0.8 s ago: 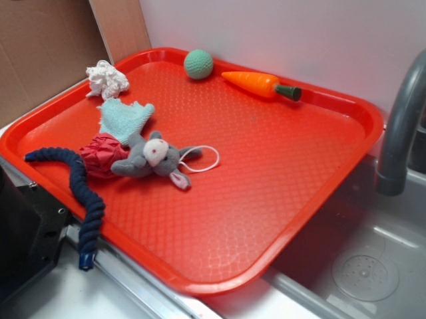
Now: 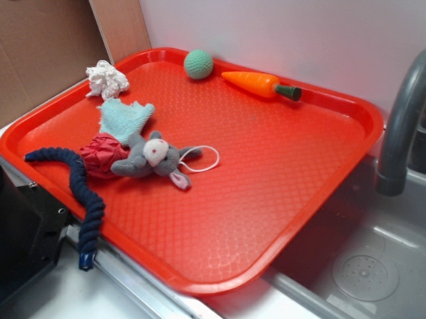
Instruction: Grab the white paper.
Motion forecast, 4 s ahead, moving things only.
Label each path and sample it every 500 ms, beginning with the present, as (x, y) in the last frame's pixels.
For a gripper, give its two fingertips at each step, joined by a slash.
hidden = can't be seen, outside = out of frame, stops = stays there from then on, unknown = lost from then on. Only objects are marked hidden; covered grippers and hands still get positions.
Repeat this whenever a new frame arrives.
crumpled white paper: (106, 80) (106, 80) (106, 80) (108, 80) (111, 81) (112, 81) (97, 49) (76, 18) (63, 0)
robot's right gripper: outside outside/(54, 5) (45, 54)/(89, 30) (76, 79)/(115, 60) (98, 91)/(130, 76) (109, 88)/(124, 81) (104, 59)/(118, 54) (99, 13)/(113, 11) outside

